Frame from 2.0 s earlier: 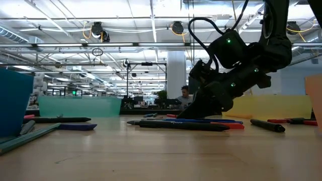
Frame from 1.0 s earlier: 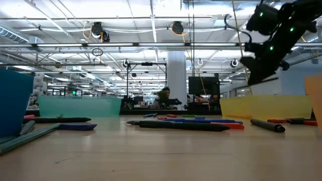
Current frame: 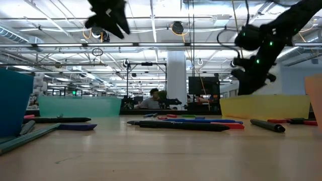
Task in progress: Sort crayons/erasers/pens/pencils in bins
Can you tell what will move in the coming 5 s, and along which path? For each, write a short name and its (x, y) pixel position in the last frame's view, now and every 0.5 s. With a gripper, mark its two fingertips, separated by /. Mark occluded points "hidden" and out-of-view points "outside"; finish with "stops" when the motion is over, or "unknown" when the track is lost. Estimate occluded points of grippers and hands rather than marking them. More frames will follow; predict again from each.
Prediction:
blue pencil: (149, 116) (149, 116) (149, 116) (149, 116) (149, 116) (149, 116) (149, 116) (148, 109) (146, 99) (159, 74) (171, 48)
dark pen: (155, 115) (155, 115) (155, 115) (155, 115) (155, 115) (155, 115) (156, 115) (163, 115) (173, 115) stops
robot's left gripper: (124, 39)/(130, 35) (138, 85)/(150, 82) (140, 107)/(154, 106) (142, 113)/(153, 114) (141, 119)/(150, 119) (140, 118)/(148, 119) (141, 123)/(148, 124) (145, 124)/(148, 125) (145, 99)/(146, 99) (163, 55)/(164, 54) (180, 21)/(180, 20)
robot's right gripper: (239, 97)/(244, 97) (213, 47)/(217, 50) (209, 40)/(212, 44) (210, 42)/(213, 46) (214, 42)/(217, 46) (215, 35)/(216, 40) (215, 34)/(216, 39) (215, 25)/(216, 30) (220, 30)/(220, 35) (206, 38)/(204, 34) (188, 37)/(186, 30)

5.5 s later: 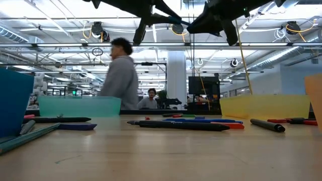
blue pencil: (183, 23) (213, 36) (256, 75) hidden hidden hidden hidden hidden hidden hidden hidden
robot's left gripper: (179, 22)/(180, 20) (164, 21)/(170, 6) (127, 17)/(134, 6) (121, 31)/(128, 24) (130, 38)/(137, 31) (147, 11)/outside (124, 15)/(129, 3) (75, 57)/(87, 50) (19, 101)/(38, 104) (10, 105)/(34, 106) (6, 108)/(30, 109)
robot's right gripper: (187, 32)/(187, 31) (203, 43)/(203, 43) (243, 85)/(244, 85) (252, 112)/(253, 112) (241, 101)/(247, 100) (221, 62)/(224, 63) (176, 27)/(177, 29) (166, 10)/(168, 15) (166, 9)/(168, 14) (170, 19)/(172, 21) (176, 24)/(176, 25)

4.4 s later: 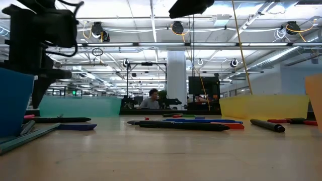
pink pencil: (21, 118) (21, 118) (21, 118) (27, 118) (50, 119) (49, 119) (48, 119) (49, 119) (49, 119) (46, 119) (44, 119)
blue bin: (12, 103) (12, 103) (12, 103) (12, 103) (12, 103) (12, 103) (12, 102) (12, 87) (12, 76) (10, 89) (9, 100)
green pencil: (28, 138) (28, 138) (28, 138) (28, 138) (28, 138) (27, 137) (27, 137) (28, 138) (31, 139) (43, 138) (53, 137)
dark pen: (60, 116) (60, 116) (60, 116) (60, 116) (82, 116) (90, 116) (97, 116) stops
robot's left gripper: (9, 106)/(33, 108) (8, 106)/(33, 107) (11, 121)/(34, 121) (32, 121)/(33, 121) (56, 115)/(56, 115) (66, 94)/(70, 94) (59, 95)/(75, 90) (61, 117)/(78, 114) (56, 118)/(74, 117) (56, 119)/(74, 119) (64, 119)/(73, 119)
robot's right gripper: (168, 15)/(169, 18) (176, 24)/(176, 25) (176, 24)/(177, 25) (187, 13)/(187, 16) outside/(212, 2) (208, 6)/(208, 10) (203, 18)/(203, 23) (214, 45)/(211, 49) (224, 49)/(220, 53) stops

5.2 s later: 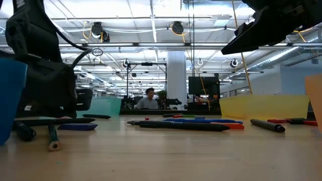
pink pencil: (44, 119) (43, 117) (46, 113) (60, 109) (105, 106) (135, 108) (142, 111) (135, 115) (121, 117) (118, 118) (118, 118)
robot's left gripper: (66, 121)/(75, 121) (68, 120)/(70, 120) (74, 107)/(74, 107) (86, 98)/(86, 98) (129, 87)/(129, 87) (154, 95)/(154, 95) (169, 99)/(169, 99) (167, 98)/(172, 97) (135, 98)/(142, 97) (126, 108)/(134, 109) (119, 125)/(128, 126)
robot's right gripper: (225, 49)/(220, 52) (225, 49)/(220, 52) (229, 41)/(223, 43) (230, 40)/(223, 42) (228, 41)/(222, 43) (228, 43)/(222, 44) (229, 44)/(222, 45) (225, 45)/(220, 46) (227, 46)/(221, 47) (227, 49)/(221, 50) (225, 47)/(220, 48)

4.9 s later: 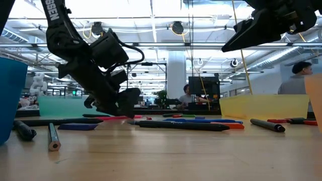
pink pencil: (118, 118) (118, 118) (142, 100) (164, 112) (170, 117) (173, 118) (175, 118) (177, 118) (181, 80) (206, 60) (234, 63)
robot's left gripper: (120, 123)/(130, 124) (123, 126)/(123, 126) (152, 101)/(152, 101) (188, 64)/(188, 64) (164, 52)/(164, 52) (126, 50)/(126, 50) (113, 58)/(114, 57) stops
robot's right gripper: (225, 49)/(220, 51) (229, 17)/(225, 22) (241, 23)/(237, 28) (219, 51)/(215, 43) (191, 84)/(182, 82) (169, 111)/(163, 110) (171, 120)/(166, 119) (172, 130)/(172, 130) (169, 93)/(168, 92) (200, 48)/(200, 48) (225, 66)/(225, 66)

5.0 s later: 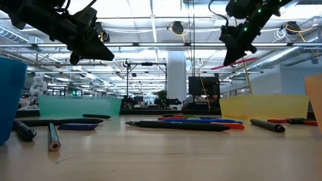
pink pencil: (234, 63) (252, 78) hidden hidden hidden hidden hidden hidden hidden hidden hidden
robot's left gripper: (113, 58)/(114, 57) (113, 58)/(114, 57) (113, 59)/(114, 57) (113, 60)/(114, 58) (114, 58)/(116, 56) (117, 54)/(118, 52) (117, 52)/(118, 50) (112, 60)/(113, 58) (110, 61)/(111, 53) (118, 37)/(117, 28) (115, 38)/(114, 30)
robot's right gripper: (225, 66)/(225, 66) (246, 82)/(247, 82) (252, 108)/(255, 108) (222, 79)/(227, 79) (193, 45)/(196, 47) (222, 40)/(215, 44) (306, 88)/(289, 89) (304, 101)/(290, 100) (303, 106)/(291, 105) (221, 74)/(215, 74) (207, 50)/(199, 54)

